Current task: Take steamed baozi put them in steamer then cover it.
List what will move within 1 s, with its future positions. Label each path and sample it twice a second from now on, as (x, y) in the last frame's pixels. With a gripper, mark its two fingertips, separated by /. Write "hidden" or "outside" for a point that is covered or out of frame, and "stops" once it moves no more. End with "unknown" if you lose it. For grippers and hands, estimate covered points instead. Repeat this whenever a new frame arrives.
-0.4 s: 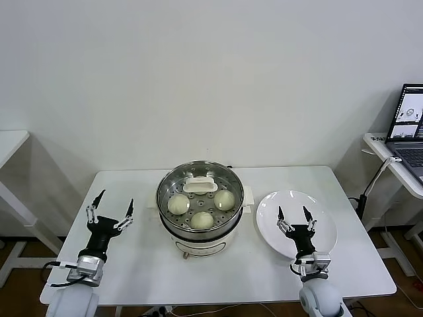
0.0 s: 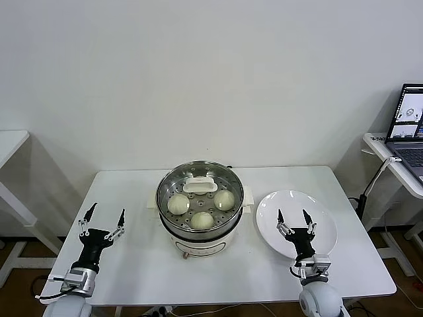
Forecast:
robot's left gripper: (95, 203)/(124, 209) (91, 210)/(120, 216) (91, 213)/(120, 218)

